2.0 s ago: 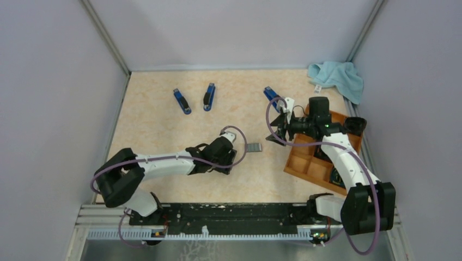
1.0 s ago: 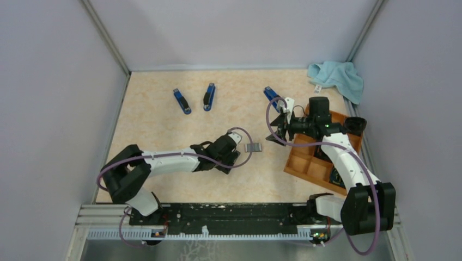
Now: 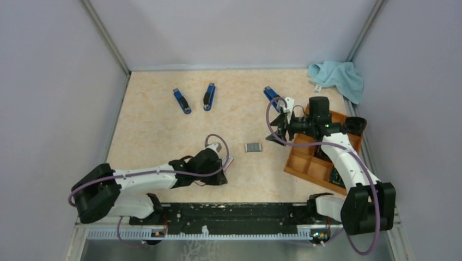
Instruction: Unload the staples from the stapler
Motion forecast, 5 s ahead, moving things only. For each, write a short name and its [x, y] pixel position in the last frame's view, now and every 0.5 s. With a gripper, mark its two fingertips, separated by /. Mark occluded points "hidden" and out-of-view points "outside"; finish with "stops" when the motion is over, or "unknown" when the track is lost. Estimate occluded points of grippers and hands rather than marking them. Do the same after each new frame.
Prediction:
white and red staple box sleeve: [227, 163] [229, 158] [229, 152] [227, 150] stops
small inner tray of grey staples: [253, 147] [253, 147] [253, 147] [253, 147] [253, 147] [253, 147] [253, 147] [250, 149] [247, 150] stops
robot's left gripper: [224, 181]/[227, 181] [224, 170]/[227, 170] [218, 157]/[220, 157] [213, 153]/[219, 155] [212, 142]/[220, 144] [213, 146]/[218, 146] [213, 150]/[218, 150] [215, 150]/[220, 149] [217, 149]/[222, 149] stops
robot's right gripper: [266, 137]/[270, 125] [266, 138]/[270, 125] [266, 138]/[270, 125] [266, 142]/[269, 126] [262, 161]/[257, 142] [258, 155]/[256, 138] [256, 151]/[255, 139] [254, 155]/[252, 146] [249, 156]/[248, 149] stops

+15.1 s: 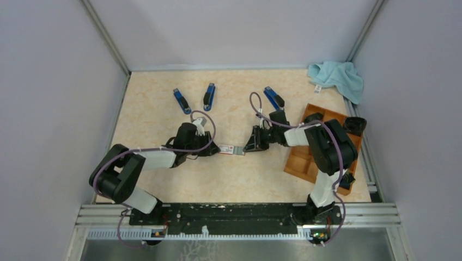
robot's left gripper: [216, 150]/[220, 150] [217, 149]/[221, 149] [217, 150]/[220, 149] [217, 150]/[220, 150] [218, 150]/[220, 150] [218, 150]/[220, 150] [212, 146]/[215, 146] [211, 155]/[211, 155] [216, 154]/[216, 154] [217, 154]/[217, 154] [209, 151]/[214, 151]
robot's right gripper: [243, 150]/[245, 150] [243, 148]/[244, 148] [240, 146]/[241, 146] [236, 146]/[236, 146] [235, 147]/[235, 147] [233, 147]/[234, 147] [238, 145]/[239, 145] [237, 148]/[238, 148] [232, 149]/[232, 149] [232, 149]/[232, 149] [244, 135]/[244, 135]

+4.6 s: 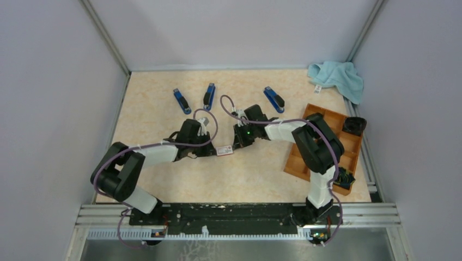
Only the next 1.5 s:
robot's left gripper: [217, 154]/[217, 153] [207, 146]/[213, 146] [186, 102]/[198, 115] [167, 87]/[176, 109]
robot's right gripper: [232, 149]/[233, 149] [251, 123]/[251, 123] [280, 93]/[302, 69] [302, 75]/[331, 53]

